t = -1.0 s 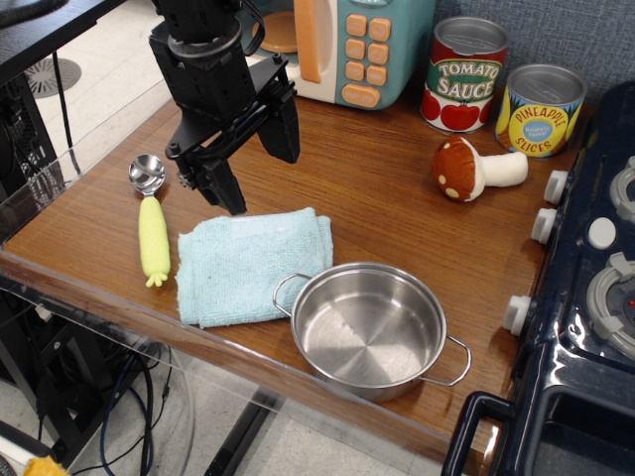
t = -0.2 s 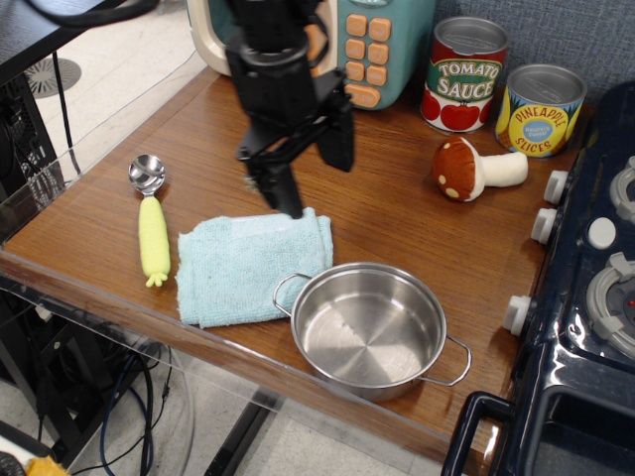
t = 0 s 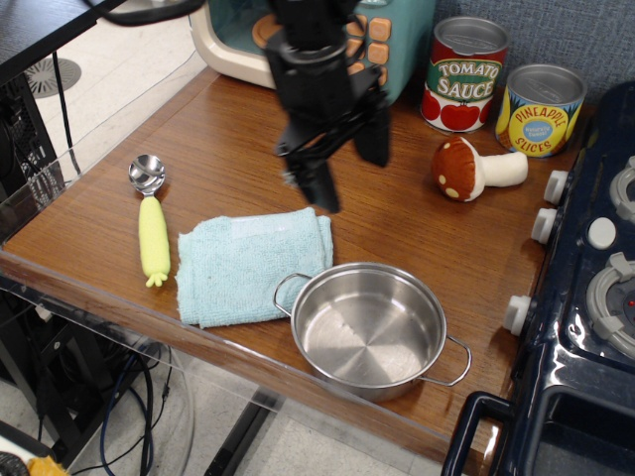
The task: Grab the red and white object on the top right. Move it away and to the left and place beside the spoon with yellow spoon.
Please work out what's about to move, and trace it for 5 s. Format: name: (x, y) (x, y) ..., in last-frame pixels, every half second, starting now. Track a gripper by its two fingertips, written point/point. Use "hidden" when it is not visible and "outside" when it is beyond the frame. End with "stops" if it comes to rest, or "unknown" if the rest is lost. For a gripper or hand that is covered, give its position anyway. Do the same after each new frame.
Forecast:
red and white plush mushroom: (474, 170) (474, 170) (474, 170) (487, 171) (473, 172) (398, 123) (258, 107) (126, 129) (77, 184) (76, 193) (75, 202)
black robot gripper: (331, 210)/(381, 165) (401, 181)/(450, 138) (438, 174)/(489, 136) (462, 188)/(497, 165) (456, 187)/(482, 167) (379, 142)/(404, 118) (244, 134)/(266, 107) (117, 150)/(139, 124) (69, 203)/(91, 178) (69, 205)/(96, 172) (68, 207)/(101, 166)

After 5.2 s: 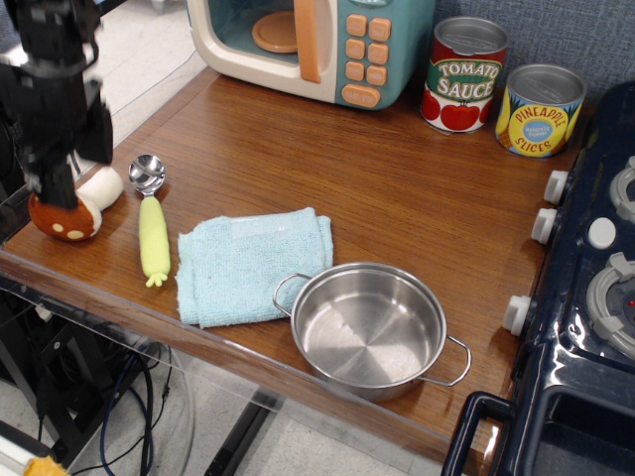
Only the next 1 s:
black robot gripper: (67, 208)/(103, 164) (74, 170)/(109, 120) (74, 163)/(109, 112)

